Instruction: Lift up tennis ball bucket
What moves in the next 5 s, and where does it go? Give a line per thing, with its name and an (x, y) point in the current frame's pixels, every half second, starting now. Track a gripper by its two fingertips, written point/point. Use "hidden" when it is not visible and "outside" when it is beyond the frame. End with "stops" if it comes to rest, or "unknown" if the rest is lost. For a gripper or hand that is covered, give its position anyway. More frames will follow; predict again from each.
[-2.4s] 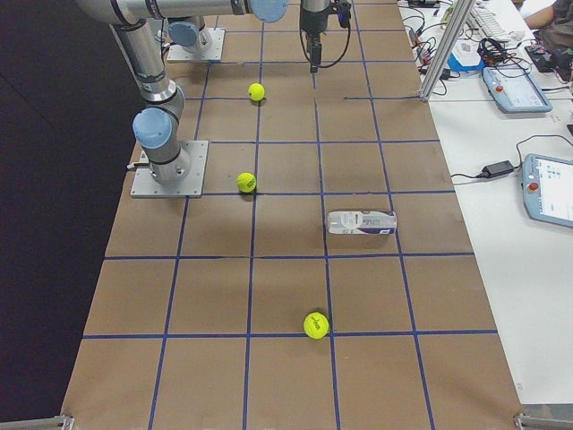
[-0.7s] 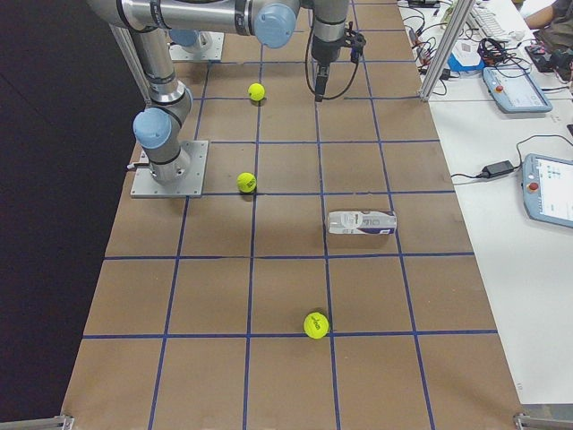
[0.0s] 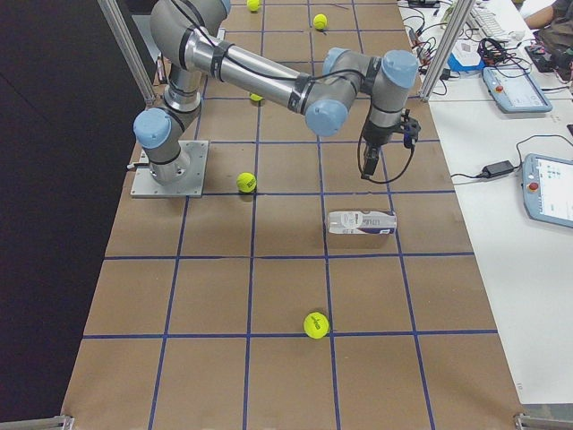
clear tennis ball can with white and blue label: (362, 222) (362, 222) (362, 222) (362, 222) (361, 221) (361, 220) (362, 215) (369, 178) (374, 142) (356, 120) (338, 98)
robot's right gripper: (367, 160)/(364, 181) (372, 210)/(370, 233) (367, 232)/(366, 256) (371, 219)/(371, 244) (369, 209)/(368, 233) (362, 207)/(362, 231) (358, 210)/(358, 232) (366, 195)/(368, 207) (369, 130)/(376, 136) (348, 88)/(358, 90) (325, 84)/(337, 82)

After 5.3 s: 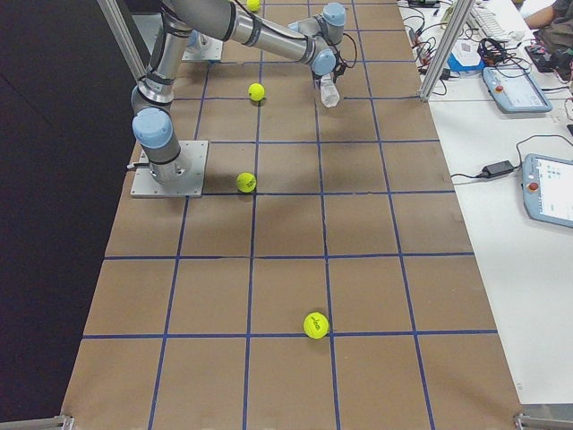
clear tennis ball can with white and blue label: (328, 86) (325, 87) (323, 88) (323, 88) (323, 88) (323, 88) (323, 88) (322, 88) (322, 83) (325, 72) (336, 53)
robot's left gripper: outside outside outside (303, 29)/(308, 32) (312, 59)/(317, 58) (316, 69)/(321, 64) (317, 71)/(322, 64) (320, 72)/(324, 66) (323, 65)/(323, 65) (328, 49)/(329, 49) (342, 31)/(343, 31)
robot's right gripper: (319, 85)/(334, 83) (319, 81)/(340, 79) (330, 76)/(355, 79) (319, 61)/(345, 72) (316, 54)/(338, 70) (322, 44)/(335, 63) (318, 44)/(326, 62) (310, 45)/(315, 64) (303, 55)/(304, 73) stops

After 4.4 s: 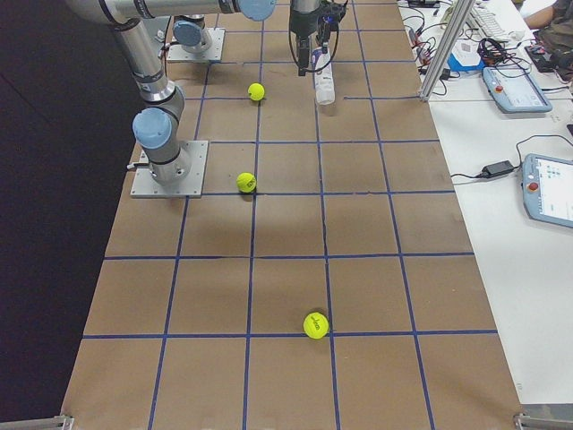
clear tennis ball can with white and blue label: (323, 76) (334, 57) (345, 37) (346, 42) (346, 49) (348, 54) stops
robot's left gripper: (326, 53)/(327, 52) (340, 35)/(340, 35) (347, 19)/(348, 19) (347, 26)/(347, 27) (347, 37)/(346, 38) (348, 42)/(347, 43) (348, 48)/(346, 51) (351, 31)/(341, 43) (337, 7)/(331, 19) outside/(317, 2) outside

